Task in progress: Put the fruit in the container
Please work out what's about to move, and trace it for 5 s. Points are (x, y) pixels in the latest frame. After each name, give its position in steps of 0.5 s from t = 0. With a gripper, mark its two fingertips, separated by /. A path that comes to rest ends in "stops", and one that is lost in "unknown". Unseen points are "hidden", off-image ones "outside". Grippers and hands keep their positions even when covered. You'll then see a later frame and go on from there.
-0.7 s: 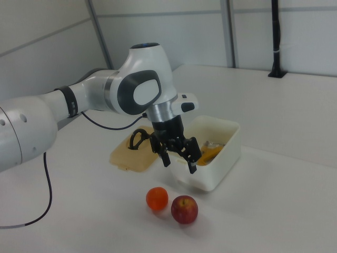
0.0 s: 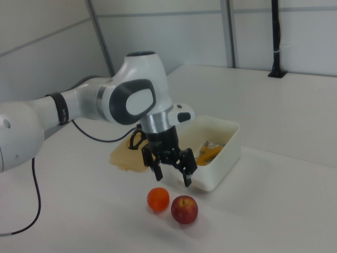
red apple: (184, 210) (184, 210) (184, 210) (186, 186) (187, 162) (190, 146) (199, 161) (201, 167) stops
orange: (158, 199) (158, 199) (158, 199) (158, 199) (158, 199) (158, 199) (158, 199) (158, 199) (158, 199) (158, 199) (161, 184)
gripper: (188, 184)/(162, 179) (187, 203)/(162, 199) (194, 210)/(170, 206) (195, 210)/(173, 206) (193, 172)/(172, 165) (201, 143)/(182, 135) (204, 148)/(182, 139) (181, 174)/(158, 166) (166, 195)/(144, 190) (168, 206)/(145, 202) (167, 202)/(145, 200)

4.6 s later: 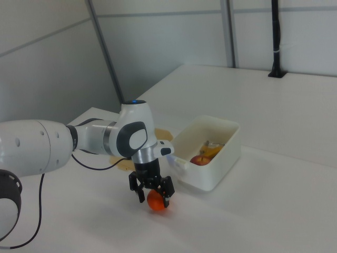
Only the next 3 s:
orange: (158, 199) (162, 180) (166, 162) (170, 143) (179, 157) (183, 163) (183, 163)
gripper: (166, 206)/(144, 202) (166, 203)/(147, 201) (166, 185)/(147, 183) (179, 150)/(162, 145) (192, 148)/(174, 140) (193, 163)/(173, 155) (194, 168)/(173, 162)

